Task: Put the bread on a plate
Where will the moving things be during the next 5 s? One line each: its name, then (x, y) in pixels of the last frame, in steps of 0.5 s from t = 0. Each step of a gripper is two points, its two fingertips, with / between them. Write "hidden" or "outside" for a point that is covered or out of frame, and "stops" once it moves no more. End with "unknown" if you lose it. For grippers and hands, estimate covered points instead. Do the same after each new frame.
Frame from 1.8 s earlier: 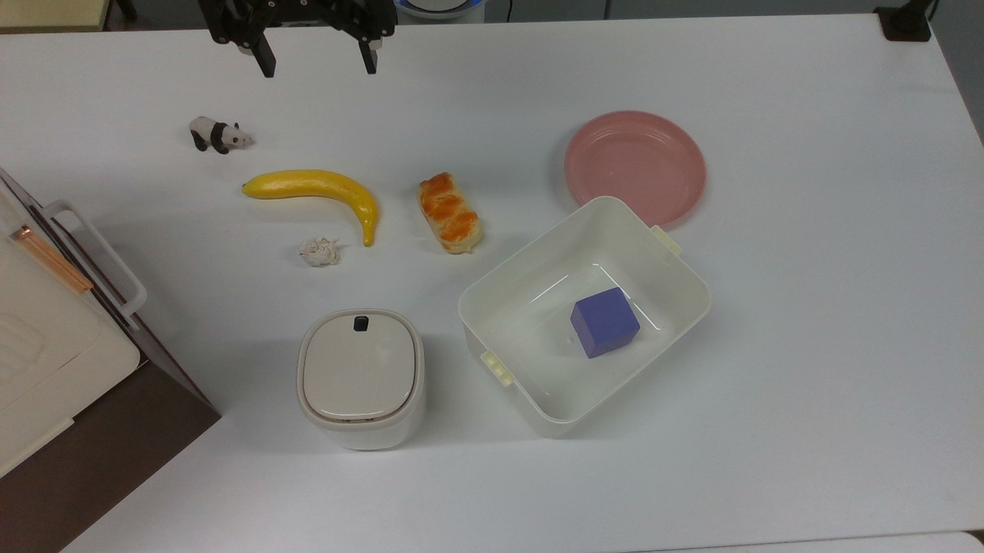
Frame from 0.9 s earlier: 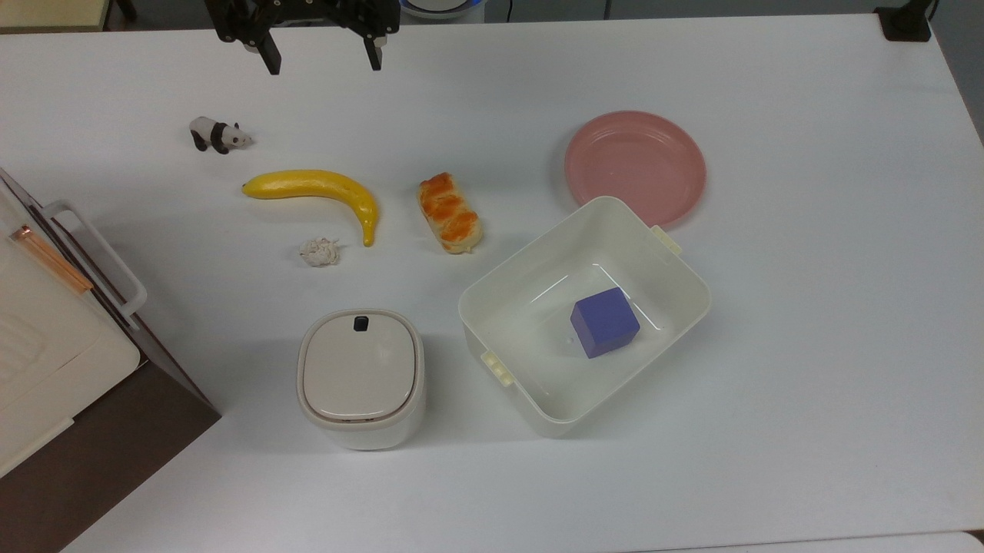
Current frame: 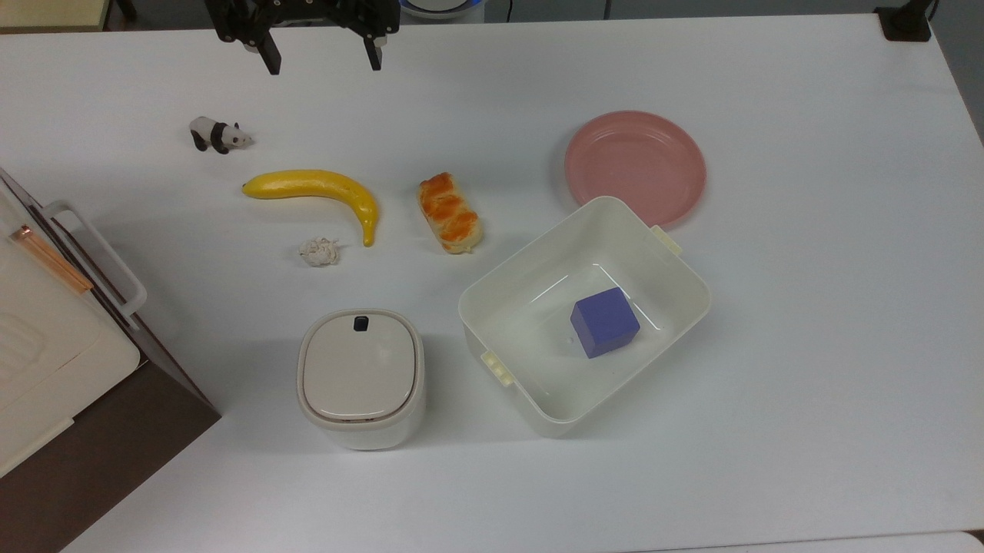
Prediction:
golden bread roll: (450, 214) (450, 214) (450, 214) (450, 214) (450, 214) (450, 214) (450, 214) (450, 214) (450, 214) (450, 213) (456, 190)
gripper: (281, 66)/(372, 63) (281, 66)/(372, 63) (285, 68)/(377, 65) (358, 95)/(443, 89) (409, 118)/(482, 108) (455, 195)/(515, 182) (449, 221)/(510, 212) (431, 218)/(490, 210) (427, 213)/(484, 204) (442, 213)/(461, 209) (449, 198)/(459, 197)

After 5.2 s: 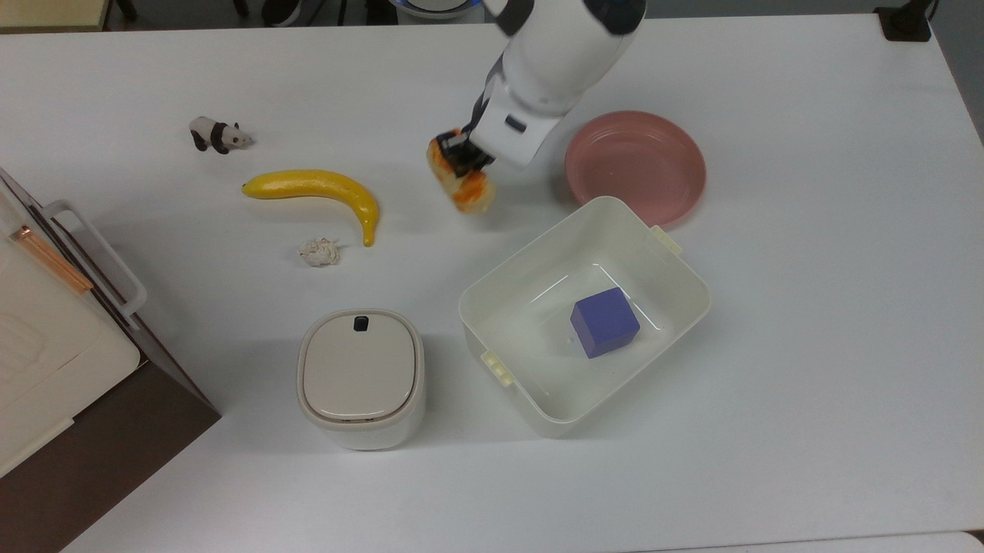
golden bread roll: (460, 172) (531, 120) (602, 121) (639, 142) (636, 152) (643, 161) stops
gripper: (459, 170)/(469, 168) (528, 111)/(538, 108) (599, 116)/(610, 114) (637, 139)/(647, 138) (629, 147)/(649, 146) (618, 147)/(665, 142) (537, 126)/(595, 116) (410, 103)/(480, 88) (306, 72)/(396, 65) (276, 78)/(368, 78) (274, 75)/(364, 84)

